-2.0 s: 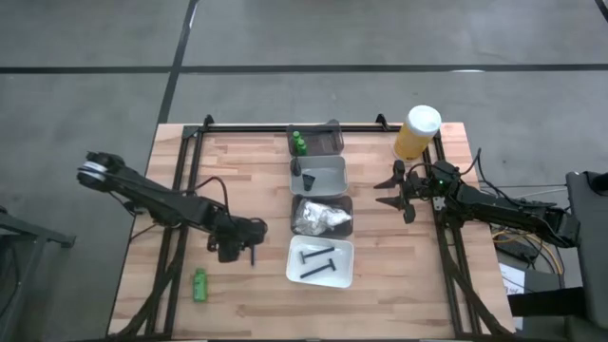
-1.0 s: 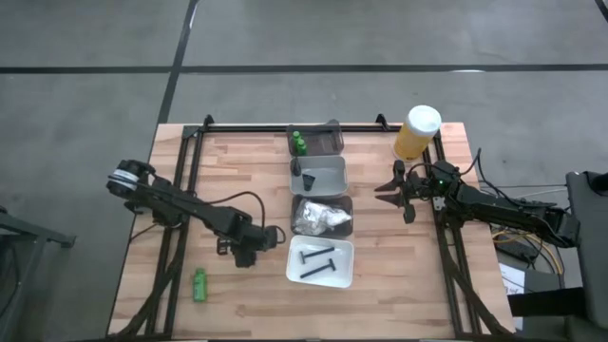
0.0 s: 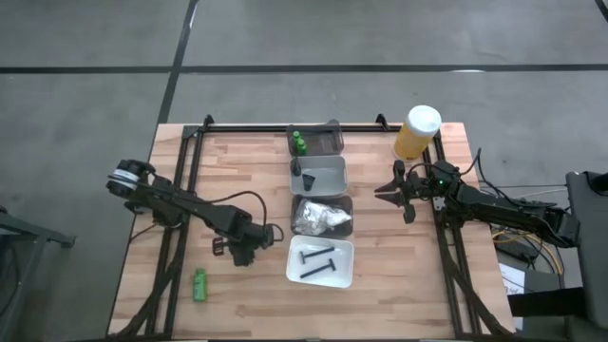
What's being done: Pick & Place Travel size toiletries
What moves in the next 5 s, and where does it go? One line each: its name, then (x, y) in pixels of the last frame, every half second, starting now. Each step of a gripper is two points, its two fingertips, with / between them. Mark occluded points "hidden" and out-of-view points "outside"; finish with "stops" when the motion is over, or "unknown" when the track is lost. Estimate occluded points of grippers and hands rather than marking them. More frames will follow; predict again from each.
dark disposable razor: hidden (262, 261) (268, 268) (281, 272) (300, 260) (311, 250) (315, 249) (319, 248) hidden hidden hidden
robot's left gripper: (251, 251)/(245, 252) (258, 254)/(256, 255) (271, 271)/(268, 273) (281, 275)/(279, 277) (307, 260)/(306, 263) (315, 247)/(314, 250) (318, 243)/(317, 246) (327, 247)/(327, 251) (328, 252)/(327, 255) (323, 253)/(322, 256) (323, 252)/(322, 255)

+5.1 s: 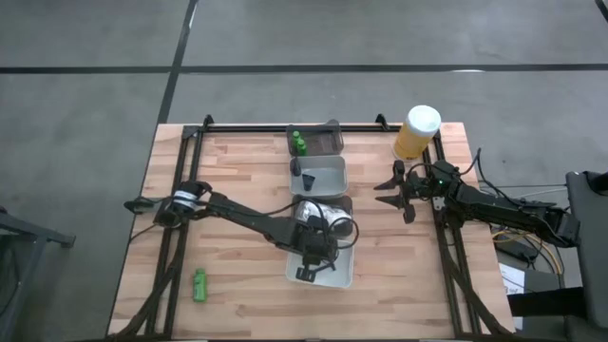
robot's left gripper: (323, 252)/(322, 256) (324, 249)/(321, 259) (325, 248)/(323, 259) (320, 247)/(316, 259) (286, 245)/(281, 256) (253, 249)/(247, 259) (238, 271)/(230, 279) (222, 288)/(211, 293) (210, 289)/(199, 293) (198, 290)/(186, 293) (202, 287)/(190, 289)

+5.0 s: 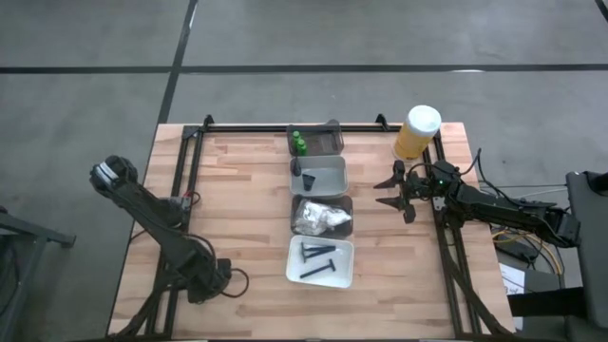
small green bottle: hidden hidden (199, 286) (199, 286) (201, 286) (211, 288) (224, 288) (244, 282) (263, 276) (271, 274) (272, 275)
robot's left gripper: (202, 286)/(191, 289) (206, 286)/(194, 287) (209, 283)/(191, 285) (209, 283)/(192, 285) (214, 284)/(197, 285) (226, 283)/(210, 286) (238, 280)/(223, 284) (265, 265)/(252, 273) (277, 264)/(265, 274) (285, 265)/(283, 280) (273, 266)/(272, 281)

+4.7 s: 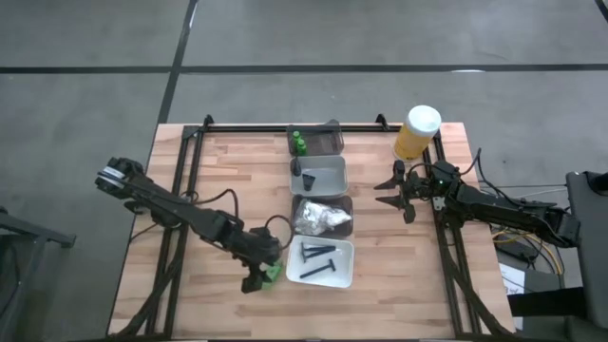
small green bottle: (272, 275) (272, 275) (272, 275) (271, 275) (271, 275) (271, 275) (271, 275) (271, 275) (268, 273) (260, 267) (262, 265)
robot's left gripper: (275, 265)/(273, 281) (273, 267)/(273, 281) (272, 265)/(271, 280) (270, 261)/(266, 277) (270, 255)/(270, 272) (268, 261)/(268, 277) (271, 266)/(271, 282) (271, 266)/(270, 282) (269, 264)/(268, 279) (257, 252)/(253, 268) (254, 250)/(248, 265)

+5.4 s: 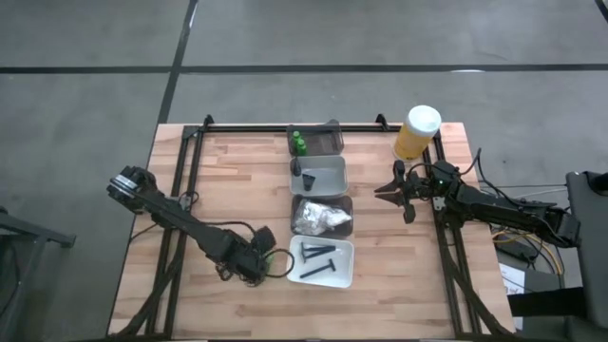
small green bottle: (262, 265) hidden hidden hidden (260, 264) (260, 264) (259, 265) (262, 268) (275, 274) (292, 272) (309, 269)
robot's left gripper: (262, 250)/(250, 260) (271, 260)/(258, 257) (272, 260)/(258, 257) (270, 263)/(256, 258) (273, 264)/(258, 258) (274, 262)/(259, 257) (270, 261)/(259, 258) (270, 262)/(259, 261) (281, 265)/(269, 267) (298, 273)/(287, 281) (312, 270)/(303, 281)

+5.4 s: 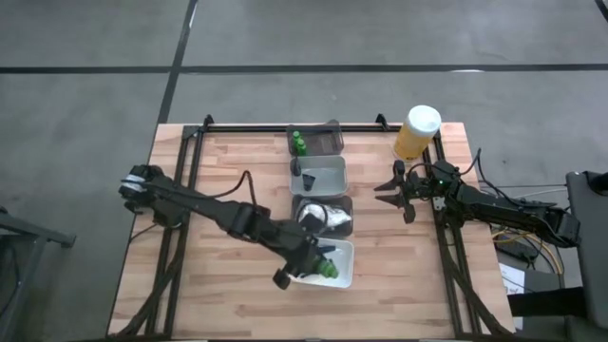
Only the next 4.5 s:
small green bottle: (323, 267) (324, 236) (321, 208) (317, 192) (316, 186) (315, 186) (314, 188) (312, 191) (311, 193) (310, 195)
robot's left gripper: (326, 257)/(319, 270) (330, 233)/(325, 246) (319, 196)/(316, 209) (317, 187)/(316, 200) (314, 180)/(313, 192) (312, 173)/(313, 185) (313, 175)/(313, 187) (306, 191)/(306, 202) stops
robot's right gripper: (375, 197)/(374, 191) (375, 198)/(373, 189) (375, 199)/(373, 188) (375, 193)/(374, 182) (374, 195)/(373, 186) (377, 186)/(376, 180) (360, 181)/(359, 168) (327, 194)/(321, 177) (313, 203)/(305, 189) (316, 201)/(311, 193)

